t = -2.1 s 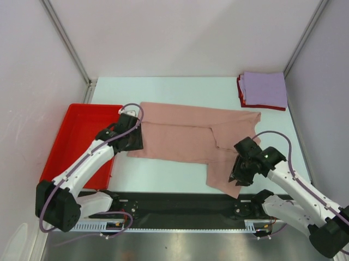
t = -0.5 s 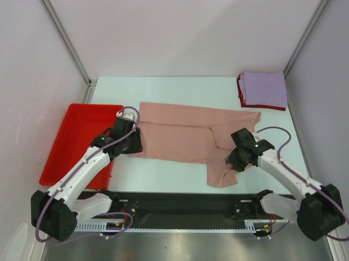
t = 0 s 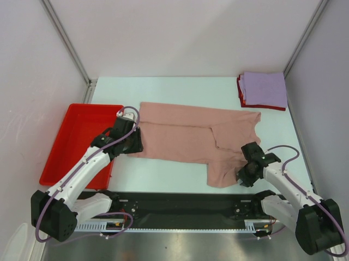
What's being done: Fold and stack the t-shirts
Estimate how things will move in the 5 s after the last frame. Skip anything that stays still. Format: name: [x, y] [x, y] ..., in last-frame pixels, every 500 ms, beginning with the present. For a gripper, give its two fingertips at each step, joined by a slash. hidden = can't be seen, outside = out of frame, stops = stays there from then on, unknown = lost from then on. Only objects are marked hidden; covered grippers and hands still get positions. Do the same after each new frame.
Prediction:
pink t-shirt: [199, 139] [199, 139] [199, 139] [199, 139] [199, 139] [199, 139] [199, 138] [200, 138] [200, 137] [200, 133] [198, 130]
robot's left gripper: [133, 148]/[142, 148] [133, 149]/[142, 148] [133, 149]/[142, 148] [126, 151]/[135, 149] [126, 155]/[132, 152] [128, 154]/[131, 152] [128, 152]/[128, 152] [127, 150]/[127, 150] [126, 152]/[126, 152] [126, 137]/[126, 137] [133, 127]/[133, 127]
robot's right gripper: [238, 180]/[241, 183] [235, 180]/[239, 184] [236, 180]/[238, 182] [238, 180]/[238, 180] [240, 177]/[240, 177] [240, 177]/[240, 177] [245, 175]/[245, 175] [249, 175]/[249, 175] [251, 171]/[251, 171] [251, 157]/[251, 157] [256, 135]/[256, 135]

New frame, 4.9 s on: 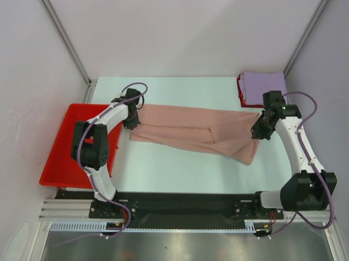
robot's left gripper: [132, 129]/[132, 129] [136, 124]/[136, 124] [136, 123]/[136, 123] [137, 121]/[137, 121] [137, 118]/[137, 118] [129, 118]/[139, 116] [129, 122]/[137, 120] [145, 125]/[146, 124] [142, 133]/[144, 133] [138, 139]/[139, 138] [136, 130]/[140, 129]
robot's right gripper: [254, 137]/[254, 137] [257, 128]/[257, 128] [256, 119]/[256, 119] [253, 118]/[253, 118] [254, 113]/[254, 113] [252, 112]/[259, 117] [257, 125]/[265, 130] [242, 132]/[246, 135] [244, 144]/[248, 146] [250, 155]/[255, 159] [234, 135]/[246, 143]

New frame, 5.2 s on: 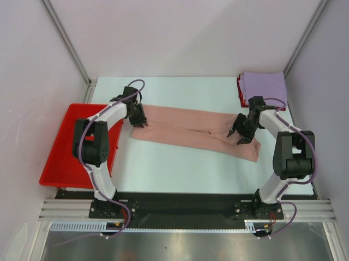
robot's left gripper: [143, 126]/[147, 125] [141, 127]/[144, 125] [141, 127]/[144, 126] [132, 130]/[136, 129] [131, 134]/[135, 132] [130, 135]/[134, 134] [132, 134]/[136, 133] stops
robot's right gripper: [228, 136]/[237, 143] [226, 139]/[235, 146] [228, 139]/[233, 143] [230, 120]/[230, 120] [226, 117]/[226, 117] [218, 109]/[226, 114] [243, 113]/[254, 119] [244, 118]/[250, 121] [244, 121]/[249, 124] [246, 122]/[246, 122] [248, 113]/[248, 113]

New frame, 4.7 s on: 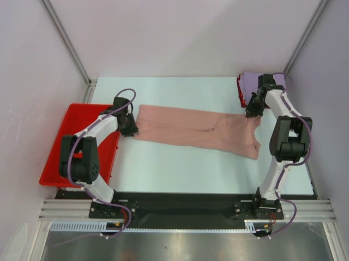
robot's left gripper: [134, 135]/[138, 134] [134, 135]/[138, 134] [134, 136]/[138, 134] [134, 136]/[138, 134] [134, 136]/[138, 134] [134, 136]/[138, 134] [133, 124]/[142, 121] [135, 120]/[144, 118] [134, 123]/[142, 122] [138, 122]/[138, 122] [135, 118]/[137, 117]
robot's right gripper: [247, 117]/[247, 117] [248, 115]/[248, 115] [246, 121]/[252, 124] [247, 122]/[247, 122] [245, 114]/[245, 114] [245, 111]/[245, 111] [243, 113]/[249, 115] [243, 116]/[250, 118] [243, 118]/[250, 121] [242, 125]/[249, 128] [240, 137]/[247, 140]

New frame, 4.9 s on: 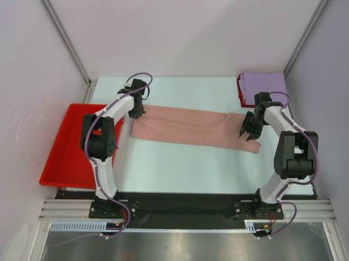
robot's left gripper: [136, 118]/[136, 118] [132, 118]/[143, 117] [140, 129]/[144, 128] [141, 125]/[146, 124] [144, 126]/[149, 126] [145, 125]/[149, 124] [148, 117]/[153, 117] [147, 113]/[149, 113] [144, 113]/[145, 114] [142, 121]/[144, 121] [139, 135]/[142, 135]
robot's right gripper: [240, 136]/[247, 139] [247, 142]/[251, 145] [251, 153]/[253, 156] [255, 133]/[260, 138] [247, 118]/[247, 118] [249, 125]/[249, 125] [246, 115]/[252, 118] [224, 122]/[233, 125] [221, 126]/[225, 127] [219, 126]/[224, 128] [217, 129]/[222, 130]

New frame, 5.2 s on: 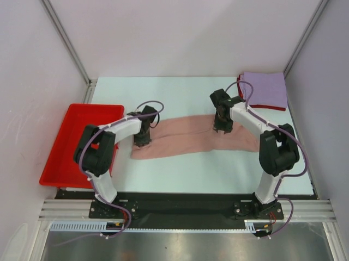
pink t-shirt: [196, 136] [195, 139] [193, 140] [181, 138] [174, 135] [173, 133] [174, 132] [174, 132] [174, 132] [175, 133] [176, 134]
robot's left gripper: [140, 147]/[143, 146] [145, 160]/[149, 160] [141, 140]/[146, 139] [135, 137]/[141, 137] [135, 136]/[141, 135] [129, 139]/[136, 137] [117, 145]/[125, 142] [118, 146]/[126, 143] [121, 145]/[129, 143] [104, 138]/[113, 134] [115, 141]/[126, 138]
robot's right gripper: [218, 131]/[224, 133] [226, 138]/[232, 140] [228, 130]/[233, 131] [210, 117]/[216, 116] [188, 108]/[199, 107] [172, 137]/[179, 136] [156, 169]/[156, 169] [175, 175]/[175, 175] [174, 175]/[175, 175] [148, 176]/[151, 175] [165, 184]/[169, 182]

